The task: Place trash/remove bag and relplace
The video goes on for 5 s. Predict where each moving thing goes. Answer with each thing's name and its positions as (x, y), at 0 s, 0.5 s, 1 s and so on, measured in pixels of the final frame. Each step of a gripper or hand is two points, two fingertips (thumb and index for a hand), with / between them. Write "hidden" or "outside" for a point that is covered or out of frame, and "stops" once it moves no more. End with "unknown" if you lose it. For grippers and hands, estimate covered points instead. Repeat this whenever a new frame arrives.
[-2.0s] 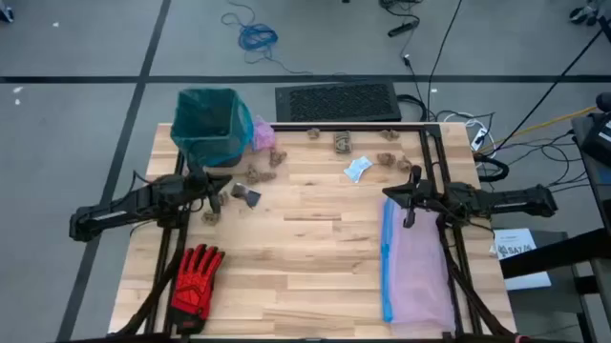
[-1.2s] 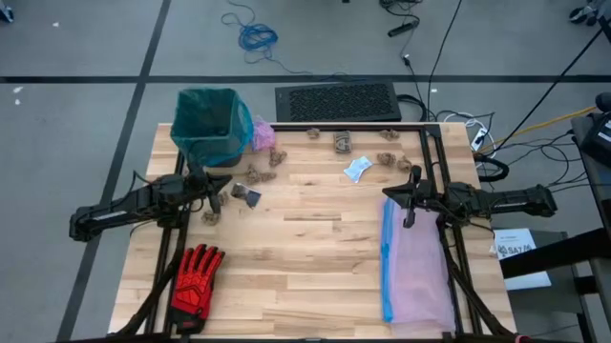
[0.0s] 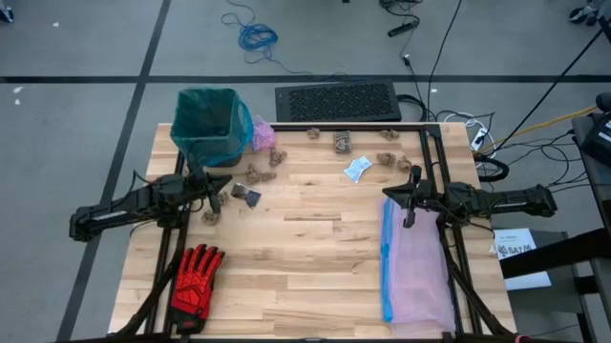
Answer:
robot's left gripper: (232, 178)/(232, 178) (232, 178)/(232, 178) (233, 178)/(233, 178) (242, 190)/(242, 190) (259, 203)/(259, 203) (227, 205)/(227, 205) (222, 196)/(223, 197) (216, 195)/(223, 202) (224, 199)/(225, 202) (249, 185)/(249, 186) (216, 128)/(216, 128)

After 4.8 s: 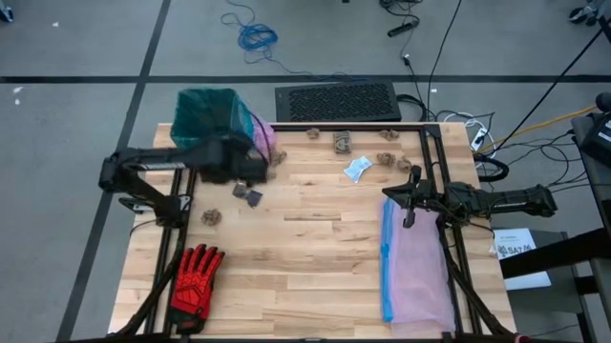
robot's left gripper: (231, 142)/(232, 143) (206, 117)/(207, 118) (210, 109)/(217, 117) (208, 115)/(216, 124) (205, 114)/(212, 124) (203, 104)/(212, 116) (198, 97)/(207, 109) (198, 97)/(206, 108) (236, 162)/(236, 162) (212, 207)/(213, 208) (205, 213)/(212, 220)

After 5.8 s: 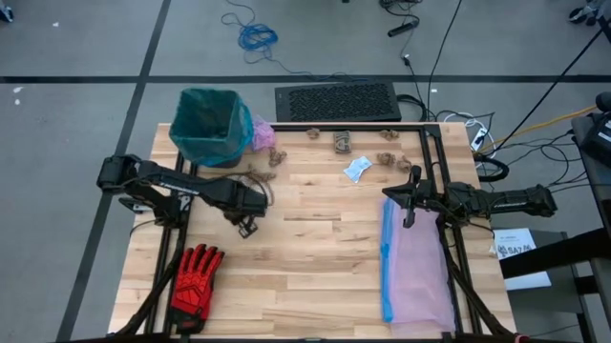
crumpled pink plastic: (262, 134) (262, 134) (262, 134) (262, 134) (262, 134) (262, 134) (262, 134) (261, 135) (261, 136) hidden (210, 105)
hand on the left: outside outside outside outside outside outside (227, 330)/(240, 320) (226, 315)/(239, 302) (232, 320)/(243, 304) (230, 338)/(235, 323) outside
robot's left gripper: (239, 214)/(239, 214) (254, 144)/(254, 144) (218, 112)/(218, 112) (211, 117)/(218, 124) (228, 113)/(237, 124) (256, 134)/(260, 144) (261, 130)/(264, 137) (257, 131)/(261, 141) (259, 140)/(260, 143) (267, 112)/(267, 112) (217, 92)/(217, 92)

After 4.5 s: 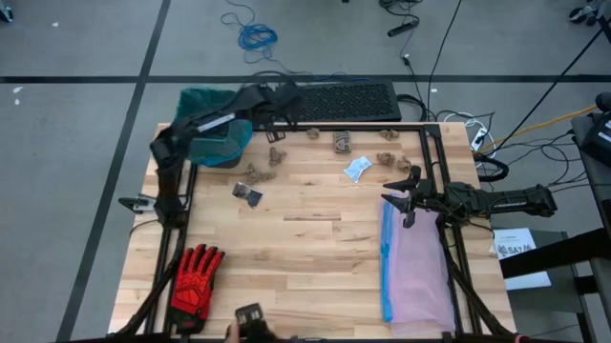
crumpled pink plastic: hidden (210, 105) (207, 116) (211, 126) (221, 131) stops
hand on the left: (230, 338)/(235, 323) outside (153, 339)/(149, 326) outside outside outside (243, 339)/(257, 327) (245, 333)/(256, 318) (245, 336)/(254, 318) outside outside
robot's left gripper: (267, 112)/(267, 112) (217, 92)/(217, 92) (211, 119)/(211, 119) (211, 124)/(218, 132) (218, 102)/(228, 116) (256, 134)/(260, 147) (273, 147)/(276, 159) (271, 152)/(275, 162) (273, 150)/(273, 150) (244, 112)/(244, 112) (201, 110)/(205, 115)

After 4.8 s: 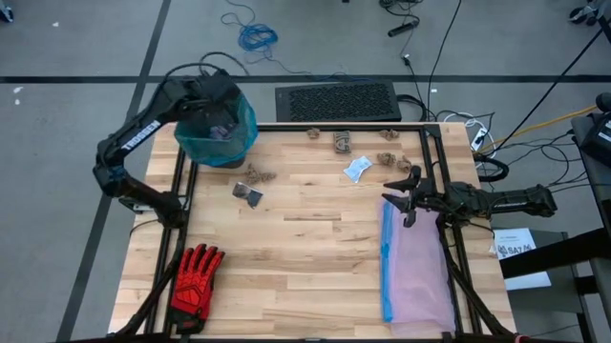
robot's left gripper: (208, 106)/(209, 106) (199, 109)/(207, 118) (202, 92)/(211, 103) (242, 147)/(246, 160) (245, 156)/(251, 168) (255, 156)/(260, 168) (263, 173)/(267, 185) (257, 165)/(260, 177) (245, 166)/(248, 177) (256, 177)/(256, 179) (259, 144)/(259, 144)

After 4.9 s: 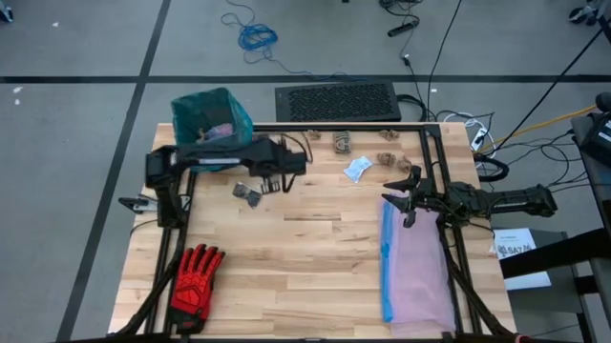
robot's left gripper: (262, 158)/(263, 158) (220, 101)/(220, 101) (203, 101)/(209, 107) (212, 104)/(220, 113) (253, 170)/(253, 170) (252, 189)/(252, 189) (248, 182)/(248, 189) (250, 183)/(250, 193) (244, 192)/(245, 200) (245, 186)/(247, 194) (248, 185)/(248, 186)

